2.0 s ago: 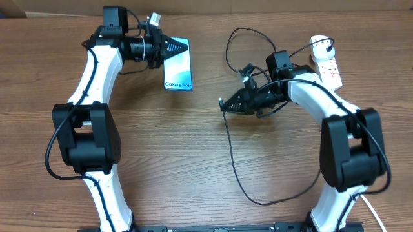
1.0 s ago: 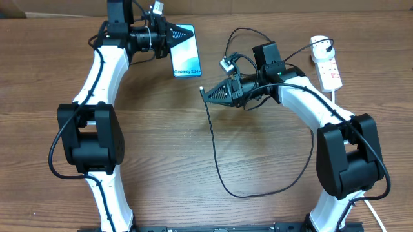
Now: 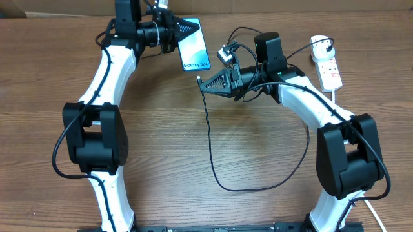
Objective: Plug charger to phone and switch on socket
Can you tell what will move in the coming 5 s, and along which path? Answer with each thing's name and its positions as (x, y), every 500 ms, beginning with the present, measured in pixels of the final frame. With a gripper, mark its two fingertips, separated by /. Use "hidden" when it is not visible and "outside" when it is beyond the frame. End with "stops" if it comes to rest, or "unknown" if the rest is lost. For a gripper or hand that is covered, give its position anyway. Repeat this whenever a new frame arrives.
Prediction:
robot's left gripper: (198, 29)/(198, 29) (201, 30)/(201, 29) (201, 30)/(201, 30) (202, 30)/(202, 30) stops
robot's right gripper: (203, 89)/(203, 89) (203, 89)/(203, 89) (205, 86)/(205, 86) (207, 85)/(207, 85) (207, 85)/(207, 85) (207, 85)/(207, 85) (207, 85)/(207, 85) (207, 85)/(207, 85) (207, 83)/(207, 83) (208, 80)/(208, 80) (209, 78)/(210, 79)

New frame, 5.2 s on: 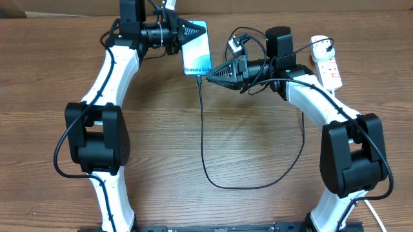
Galaxy smartphone with blue screen: (196, 48) (189, 62) (181, 75) (177, 87) (174, 91) (172, 93) (173, 95) (174, 97) (176, 97) stops
black charger cable: (259, 106) (256, 111) (253, 114) (251, 117) (251, 118) stops
robot's left gripper: (202, 31)/(202, 31) (198, 46)/(198, 46) (191, 64)/(191, 64) (184, 73)/(184, 72) (180, 80)/(180, 80) (177, 81)/(177, 80) (176, 83)/(177, 82) (175, 83)/(178, 82) (175, 85)/(177, 84) (173, 88)/(178, 85) (171, 89)/(178, 87)
robot's right gripper: (209, 77)/(210, 79) (216, 80)/(218, 84) (222, 92)/(229, 95) (232, 95)/(241, 98) (233, 96)/(243, 98) stops

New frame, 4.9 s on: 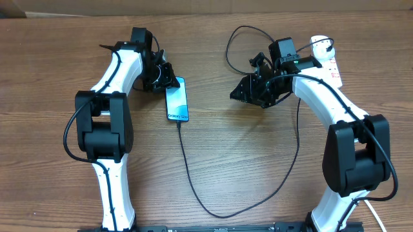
robot's left gripper: (172, 88)/(178, 86) (170, 91)/(177, 88) (167, 92)/(176, 88) (166, 92)/(175, 89) (161, 92)/(174, 89) (160, 92)/(174, 88) (142, 65)/(157, 60) (115, 43)/(138, 36) (101, 37)/(137, 26) stops
robot's right gripper: (234, 97)/(243, 100) (234, 99)/(244, 101) (234, 99)/(244, 101) (234, 99)/(244, 101) (234, 99)/(244, 101) (234, 99)/(244, 101) (234, 99)/(244, 101) (254, 72)/(270, 74) (315, 52)/(340, 64) (343, 47)/(371, 65) (351, 54)/(375, 73)

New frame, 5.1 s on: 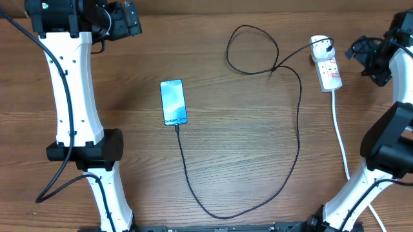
robot's right gripper: (349, 56)/(373, 75) (341, 60)/(364, 77) (338, 58)/(363, 72) (338, 60)/(364, 74) (339, 60)/(364, 74) (337, 62)/(362, 76) (336, 62)/(361, 76) (335, 60)/(359, 74) stops

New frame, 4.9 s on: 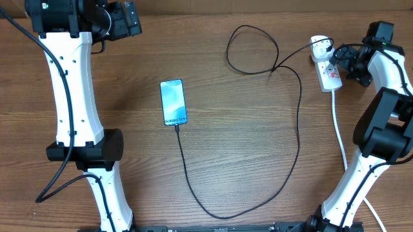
robot's right gripper: (333, 62)/(357, 76) (332, 63)/(356, 77) (323, 61)/(349, 75) (353, 36)/(383, 54) (351, 59)/(387, 75) (346, 66)/(383, 79) (335, 83)/(385, 77) (304, 104)/(347, 94) (289, 126)/(326, 115) (284, 132)/(319, 123) (284, 134)/(318, 126)

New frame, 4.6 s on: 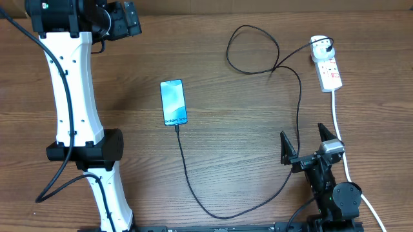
robot's left gripper: (101, 37)/(136, 26) (101, 37)/(136, 26) (101, 37)/(137, 26) (90, 28)/(129, 19) (78, 86)/(121, 82) (90, 125)/(129, 121) (97, 135)/(133, 131) (97, 136)/(133, 132) (99, 137)/(135, 133) stops

